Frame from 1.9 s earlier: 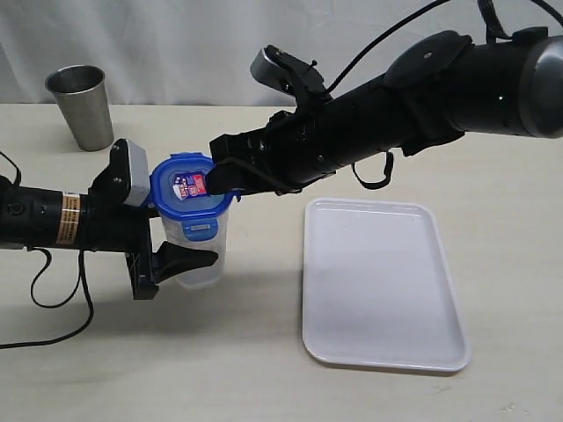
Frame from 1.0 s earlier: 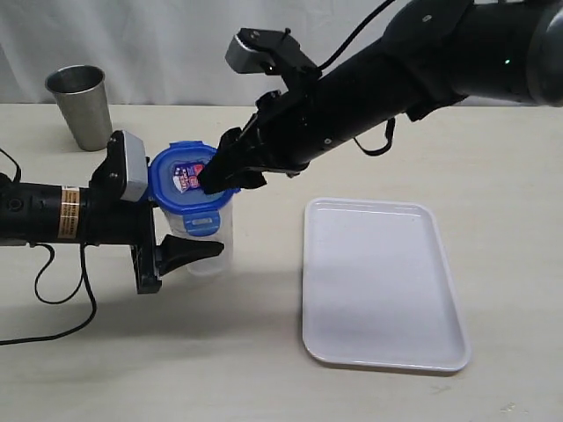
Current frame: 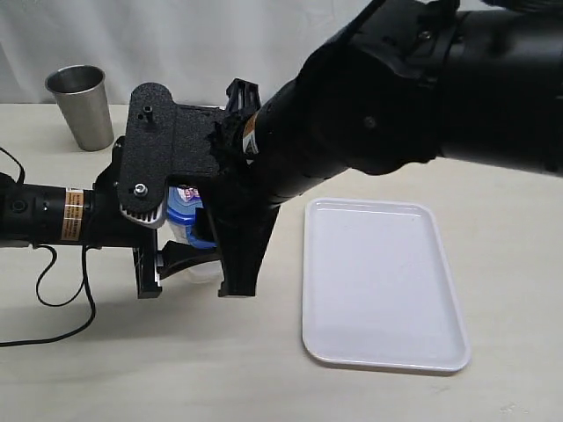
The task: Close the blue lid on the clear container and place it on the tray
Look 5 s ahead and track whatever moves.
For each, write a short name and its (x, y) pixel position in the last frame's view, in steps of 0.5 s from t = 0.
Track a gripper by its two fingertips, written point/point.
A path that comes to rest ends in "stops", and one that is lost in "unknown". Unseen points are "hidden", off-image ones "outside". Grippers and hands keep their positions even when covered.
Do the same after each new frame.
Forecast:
clear plastic container: (199, 229) (198, 229) (194, 229) (192, 228) (192, 228) (195, 232) (194, 235) (194, 240) (197, 248) (203, 245) (209, 242)
blue lid: (195, 190) (195, 191) (192, 186) (186, 183) (184, 185) (193, 209) (195, 234) (195, 242) (200, 250) (209, 227) (217, 204)
robot's left gripper: (215, 198)/(224, 254) (213, 205)/(220, 260) (207, 203)/(218, 255) (205, 200)/(217, 251) (201, 194)/(215, 246) (221, 193)/(218, 257) (228, 197)/(222, 262) (228, 206)/(219, 271) (228, 220)/(217, 285) (224, 227)/(209, 297) (222, 203)/(228, 261)
robot's right gripper: (198, 234)/(201, 187) (193, 256)/(192, 213) (195, 255)/(190, 214) (193, 246)/(187, 210) (186, 237)/(182, 205) (206, 267)/(206, 219) (210, 221)/(219, 175) (191, 239)/(198, 197) (194, 261)/(203, 223) (219, 266)/(224, 232) (231, 177)/(251, 156)

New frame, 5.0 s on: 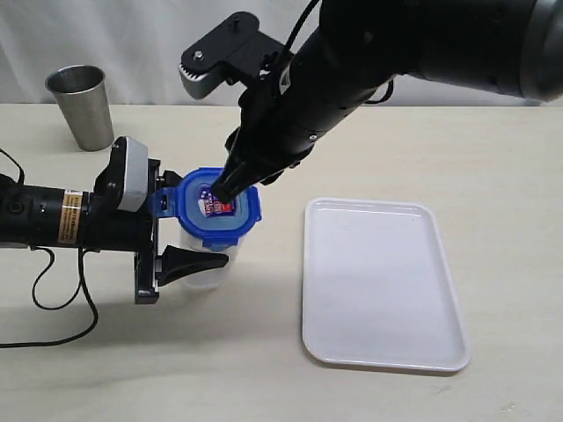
clear plastic container: (209, 242) (210, 240) (212, 240) (218, 233) (218, 233) (216, 229) (209, 224) stops
blue lid: (217, 204) (217, 196) (218, 193) (218, 188) (218, 187) (213, 180) (205, 173) (201, 170) (201, 170) (201, 170) (208, 172)
robot's left gripper: (222, 203)/(228, 261) (221, 200)/(229, 254) (222, 197)/(233, 249) (224, 192)/(238, 243) (224, 191)/(238, 243) (221, 186)/(238, 236) (210, 177)/(232, 230) (204, 177)/(232, 232) (205, 191)/(232, 247) (205, 192)/(230, 241) (207, 198)/(228, 238)
robot's right gripper: (231, 177)/(251, 156) (223, 197)/(227, 195) (216, 180)/(219, 178) (216, 183)/(219, 181) (224, 178)/(227, 176) (224, 173)/(227, 171) (225, 161)/(228, 159) (225, 162)/(229, 160) (227, 165)/(231, 163) stops

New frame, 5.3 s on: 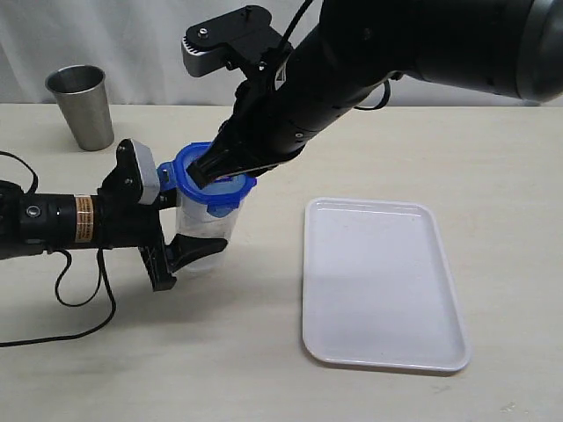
clear plastic container: (206, 222) (210, 225) (214, 229) (216, 224) (216, 224) (214, 233) (214, 236) (216, 231) (218, 225) (218, 224) (220, 230)
blue lid: (213, 174) (236, 182) (254, 189) (257, 186) (257, 186) (257, 200) (258, 206) (262, 200) (266, 195) (267, 193) (271, 204)
robot's left gripper: (212, 197)/(227, 246) (216, 209)/(226, 262) (219, 208)/(229, 261) (219, 207)/(229, 259) (219, 206)/(229, 259) (216, 210)/(225, 263) (209, 219)/(218, 271) (217, 208)/(227, 261) (217, 209)/(228, 260) (217, 209)/(228, 260) (213, 210)/(224, 261)
robot's right gripper: (222, 171)/(239, 160) (245, 189)/(252, 183) (268, 194)/(271, 191) (221, 141)/(241, 133) (198, 173)/(230, 162) (201, 189)/(230, 170) (222, 218)/(239, 202) (195, 188)/(214, 171) (205, 138)/(240, 117) (222, 174)/(253, 154) (233, 197)/(251, 183)

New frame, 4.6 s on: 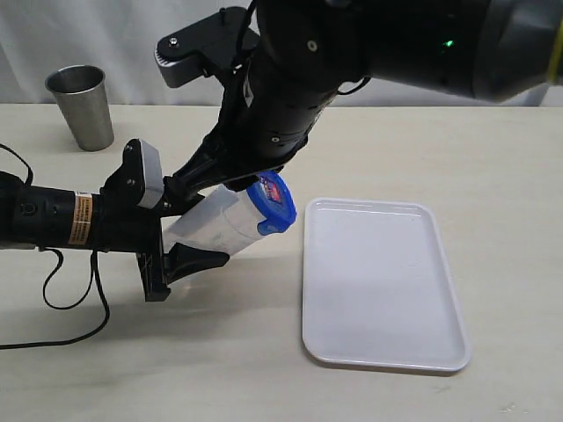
blue lid: (267, 193) (273, 207) (275, 197) (275, 194) (275, 194) (274, 196) (276, 195) (272, 204) (273, 198) stops
robot's right gripper: (221, 184)/(254, 162) (231, 201)/(244, 190) (218, 227)/(227, 219) (224, 142)/(253, 123) (235, 182)/(262, 166) (227, 186)/(252, 170) (241, 174)/(267, 162) (234, 199)/(256, 187) (225, 229)/(231, 226) (205, 179)/(227, 164) (250, 181)/(284, 163)

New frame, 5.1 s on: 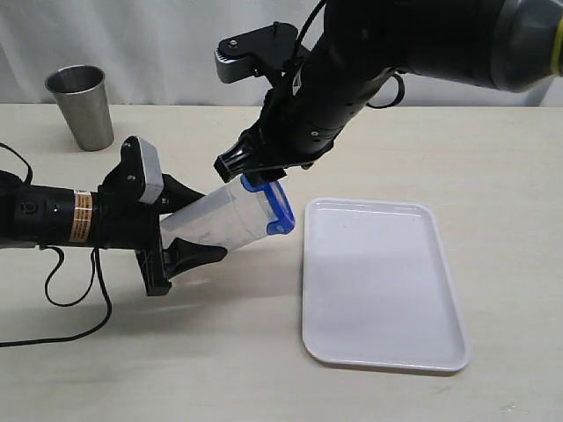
clear plastic container: (223, 220) (216, 233) (207, 245) (197, 257) (195, 262) (198, 266) stops
blue lid: (275, 199) (267, 214) (260, 228) (253, 238) (251, 242) (255, 249) stops
robot's left gripper: (213, 204)/(226, 254) (206, 215)/(218, 264) (199, 223)/(211, 272) (190, 236)/(205, 280) (187, 240)/(202, 284) (191, 244)/(203, 290) stops
robot's right gripper: (247, 180)/(279, 163) (236, 204)/(254, 193) (237, 222)/(252, 212) (237, 237)/(252, 228) (234, 244)/(247, 234) (209, 233)/(235, 217) (244, 198)/(261, 189) (238, 226)/(241, 224) (235, 235)/(237, 234) (238, 241)/(240, 238) (242, 241)/(244, 238)

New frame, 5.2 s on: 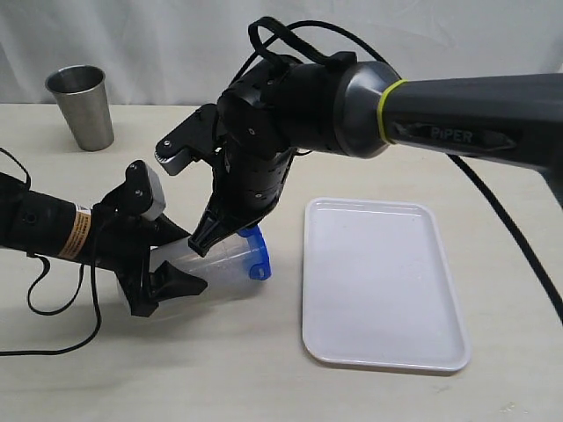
clear plastic container: (199, 266) (201, 267) (214, 243) (242, 212) (262, 216) (296, 173) (330, 147) (341, 143) (367, 158) (398, 178) (402, 218)
blue lid: (256, 246) (258, 249) (275, 223) (275, 179) (245, 168) (300, 144) (357, 177) (370, 189) (386, 165) (404, 135) (408, 158)
robot's left gripper: (193, 243)/(205, 289) (194, 243)/(205, 290) (216, 214)/(223, 268) (238, 175)/(243, 237) (265, 195)/(273, 257) (271, 146)/(290, 201) (350, 135)/(311, 175) (361, 126)/(315, 161) (367, 160)/(363, 219) (402, 132)/(437, 172) (383, 218)/(403, 263)
robot's right gripper: (243, 241)/(245, 238) (220, 203)/(222, 201) (281, 157)/(284, 155) (341, 201)/(344, 200) (297, 183)/(300, 181) (422, 82)/(425, 80) (503, 52)/(507, 51) (503, 51)/(507, 50) (503, 52)/(507, 51) stops

